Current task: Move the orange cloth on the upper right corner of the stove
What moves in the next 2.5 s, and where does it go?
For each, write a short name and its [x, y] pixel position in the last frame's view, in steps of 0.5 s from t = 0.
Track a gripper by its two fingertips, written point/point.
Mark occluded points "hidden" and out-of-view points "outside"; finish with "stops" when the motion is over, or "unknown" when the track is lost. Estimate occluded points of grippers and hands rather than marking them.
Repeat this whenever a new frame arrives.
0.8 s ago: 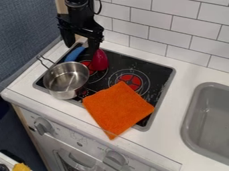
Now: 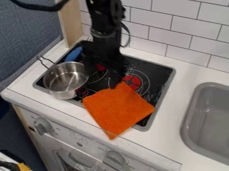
orange cloth: [117, 108] [123, 103] [128, 99] [141, 87] [149, 79] [150, 77]
black robot gripper: [89, 75]/[113, 88] [105, 81]/[127, 93] [120, 87]/[141, 99] [135, 81]/[157, 90] [142, 74]/[165, 80] [143, 72]/[166, 79]

